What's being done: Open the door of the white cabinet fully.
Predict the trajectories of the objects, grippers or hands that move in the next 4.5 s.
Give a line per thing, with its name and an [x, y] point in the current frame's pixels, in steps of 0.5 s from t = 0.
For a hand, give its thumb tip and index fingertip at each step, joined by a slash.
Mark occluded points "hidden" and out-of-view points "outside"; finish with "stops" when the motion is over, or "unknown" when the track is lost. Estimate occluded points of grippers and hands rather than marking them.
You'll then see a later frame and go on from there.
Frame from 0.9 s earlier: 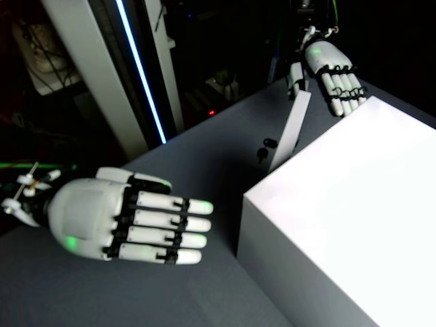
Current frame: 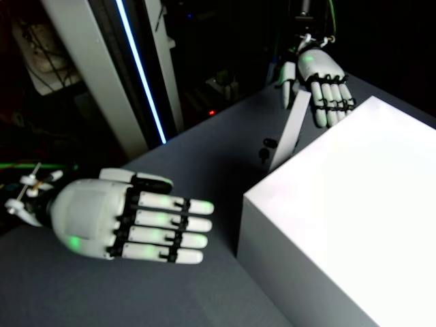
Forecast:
white cabinet door: [285, 139] [285, 139] [278, 138] [265, 140] [241, 149] [228, 156] [219, 162] [210, 168] [202, 174] [202, 174]
left robot hand: [172, 185]/[213, 207] [172, 186]/[213, 210] [172, 186]/[213, 211] [173, 187]/[213, 212] [173, 187]/[213, 211] [173, 189]/[213, 212] [172, 190]/[212, 213] [172, 193]/[212, 215] [172, 195]/[211, 218] [169, 196]/[208, 223]
right robot hand: [286, 107]/[322, 126] [278, 110]/[311, 129] [270, 111]/[297, 132] [258, 114]/[277, 138] [241, 122]/[251, 146] [228, 126]/[231, 149] [220, 128]/[219, 150] [219, 129]/[215, 151] [217, 130]/[211, 153] [268, 104]/[290, 125]

